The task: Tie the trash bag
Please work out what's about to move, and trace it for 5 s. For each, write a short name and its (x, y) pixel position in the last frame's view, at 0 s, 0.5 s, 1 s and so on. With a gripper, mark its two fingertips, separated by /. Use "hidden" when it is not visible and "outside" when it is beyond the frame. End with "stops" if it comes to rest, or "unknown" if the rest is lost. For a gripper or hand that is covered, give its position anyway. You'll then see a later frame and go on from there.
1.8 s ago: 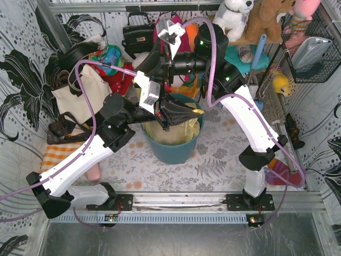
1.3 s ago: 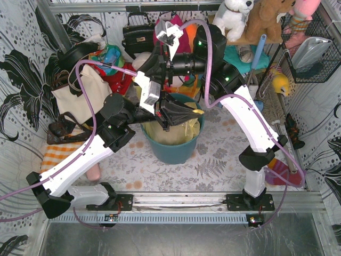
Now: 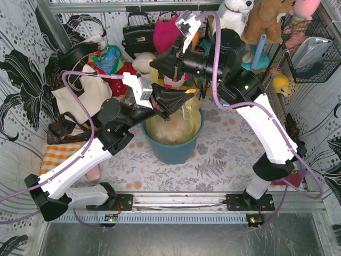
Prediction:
yellow trash bag: (173, 117) (173, 120) (174, 121) (173, 121) (172, 121) (169, 122) (167, 122) (166, 122) (169, 122) stops
robot's left gripper: (193, 92)/(193, 92) (190, 89)/(190, 89) (185, 89)/(185, 89) (178, 87)/(178, 87) (176, 85)/(176, 85) (176, 85)/(176, 85) (176, 85)/(176, 85) (175, 86)/(175, 86) (176, 91)/(176, 91) (181, 96)/(181, 96) (183, 98)/(183, 98)
robot's right gripper: (151, 62)/(151, 62) (181, 75)/(181, 75) (190, 99)/(190, 99) (192, 103)/(192, 103) (192, 113)/(192, 113) (176, 127)/(176, 127) (166, 128)/(166, 128) (152, 128)/(152, 128) (163, 115)/(163, 115) (170, 105)/(170, 105) (169, 102)/(169, 102)

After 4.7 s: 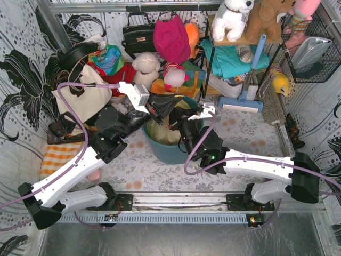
robot's left gripper: (181, 96)/(181, 96) (182, 97)/(183, 98) (162, 86)/(172, 96) (141, 82)/(153, 88) (144, 85)/(153, 91) (124, 77)/(136, 84) (147, 87)/(155, 94) (160, 95)/(166, 102) (165, 101)/(166, 103) (163, 107)/(164, 108) (170, 118)/(170, 119)

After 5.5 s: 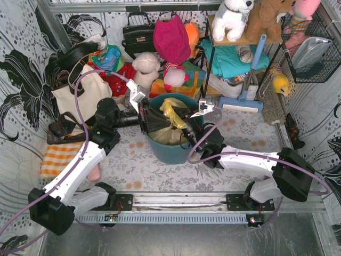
robot's left gripper: (172, 121)/(172, 124) (155, 109)/(162, 119) (157, 104)/(163, 110) (167, 117)/(167, 118) (167, 116)/(169, 120) (156, 113)/(162, 123) (155, 115)/(162, 123) (160, 118)/(166, 123) (143, 110)/(151, 116) (143, 104)/(151, 107) (153, 105)/(153, 106)
robot's right gripper: (164, 104)/(164, 104) (167, 102)/(167, 102) (166, 102)/(166, 102) (166, 99)/(166, 99) (160, 99)/(160, 99) (158, 102)/(158, 102) (158, 101)/(158, 101) (151, 104)/(151, 104) (150, 106)/(150, 106) (150, 106)/(150, 106) (153, 103)/(153, 103)

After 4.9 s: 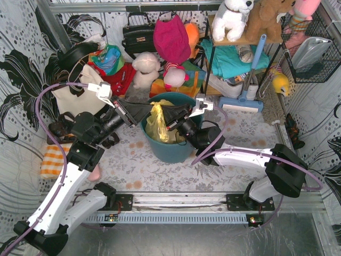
robot's left gripper: (153, 106)/(154, 107) (150, 102)/(150, 102) (145, 98)/(149, 100) (151, 109)/(154, 110) (149, 103)/(149, 103) (140, 98)/(146, 101) (143, 102)/(149, 103) (151, 99)/(151, 99) (152, 99)/(152, 99) (154, 101)/(154, 101) (154, 101)/(154, 101)
robot's right gripper: (151, 104)/(151, 104) (152, 104)/(154, 102) (153, 105)/(153, 105) (153, 105)/(153, 105) (152, 105)/(153, 104) (152, 106)/(154, 104) (152, 106)/(153, 104) (153, 106)/(155, 104) (166, 107)/(169, 103) (153, 103)/(161, 95) (154, 104)/(157, 100)

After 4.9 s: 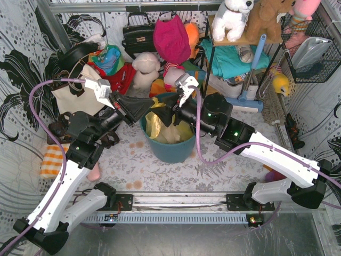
robot's left gripper: (154, 101)/(154, 101) (149, 98)/(149, 98) (144, 93)/(153, 99) (154, 98)/(157, 100) (154, 94)/(154, 95) (144, 91)/(146, 96) (155, 96)/(156, 97) (152, 96)/(152, 96) (148, 91)/(154, 96) (149, 97)/(155, 102) (159, 97)/(160, 99)
robot's right gripper: (153, 108)/(160, 100) (154, 101)/(154, 101) (155, 101)/(155, 101) (155, 101)/(155, 101) (156, 100)/(156, 100) (156, 103)/(156, 103) stops

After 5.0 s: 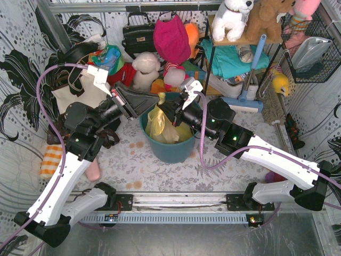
robot's left gripper: (158, 96)/(159, 97) (146, 93)/(152, 102) (154, 96)/(160, 106) (154, 90)/(159, 102) (160, 91)/(165, 99) (163, 93)/(163, 93) (162, 90)/(165, 94) (163, 90)/(164, 91) stops
robot's right gripper: (158, 103)/(158, 103) (158, 103)/(158, 103) (158, 103)/(158, 103) (158, 103)/(158, 103) (158, 103)/(158, 103) (158, 103)/(158, 103) (157, 104)/(157, 104) (157, 104)/(157, 104) (160, 110)/(164, 106) (163, 125)/(165, 123) (164, 118)/(166, 118)

